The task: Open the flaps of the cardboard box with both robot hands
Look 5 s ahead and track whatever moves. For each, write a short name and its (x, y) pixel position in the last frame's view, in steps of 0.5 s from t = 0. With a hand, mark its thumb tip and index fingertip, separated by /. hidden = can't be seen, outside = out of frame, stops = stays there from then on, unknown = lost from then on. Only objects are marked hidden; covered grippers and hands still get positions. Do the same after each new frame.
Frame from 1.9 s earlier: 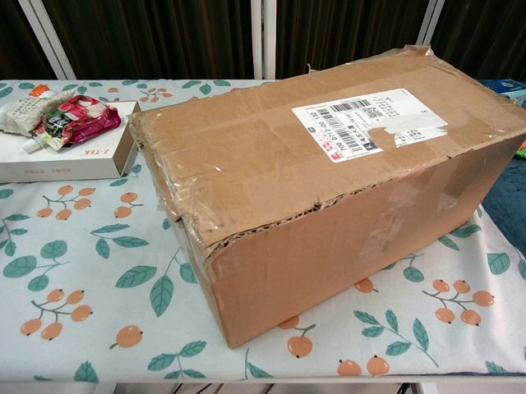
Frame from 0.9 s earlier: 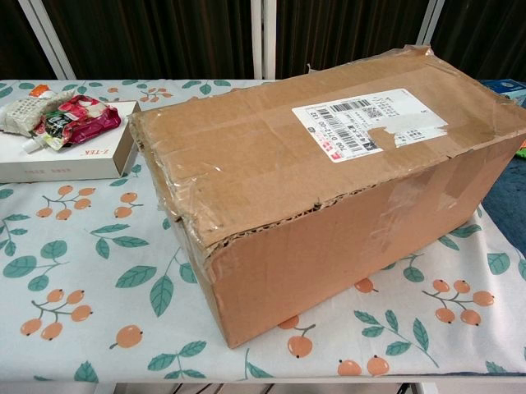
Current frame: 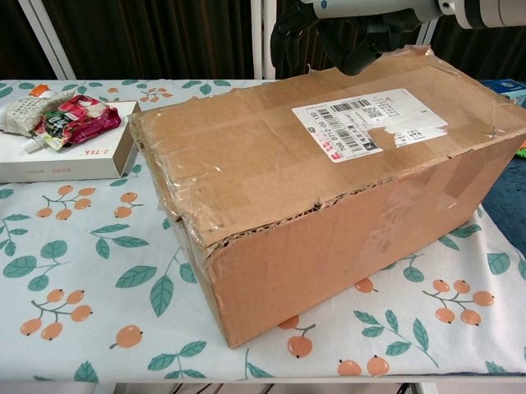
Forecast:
brown cardboard box: (319, 182) (321, 177) (319, 156) (325, 154) (328, 183) (329, 204) (329, 204) (329, 204) (329, 204) (321, 177) (326, 197)
right robot hand: (324, 26)/(293, 67) (329, 18)/(306, 64) (408, 1)/(378, 4) outside outside outside (429, 149)/(321, 26) (417, 159)/(316, 41) (375, 135)/(296, 37) (321, 25)/(275, 0) outside

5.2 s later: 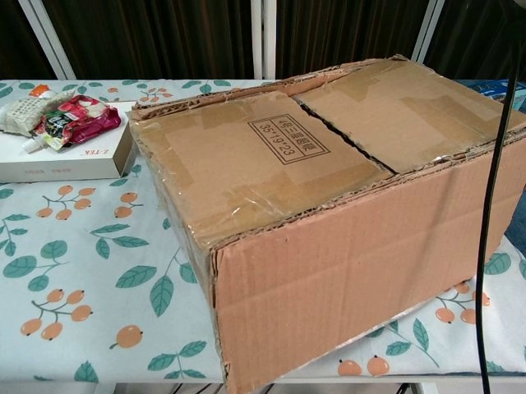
brown cardboard box: (329, 205) (329, 205) (329, 205) (329, 205) (330, 205) (336, 200) (344, 191) (343, 192) (336, 201) stops
right robot hand: outside outside (413, 46)/(370, 107) (386, 98)/(351, 149) (384, 104)/(352, 158) (405, 51)/(376, 99) (442, 7)/(421, 11) outside outside outside outside

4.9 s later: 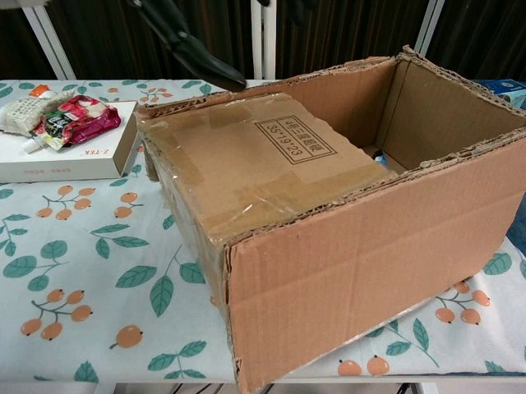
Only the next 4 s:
brown cardboard box: (334, 203) (334, 203) (334, 203) (322, 203) (313, 198) (306, 195) (299, 200) (307, 210) (307, 210)
left robot hand: (242, 85)/(299, 21) (389, 39)/(372, 81) (381, 106)/(352, 133) (370, 91)/(328, 123) (376, 20)/(323, 78) outside outside outside outside

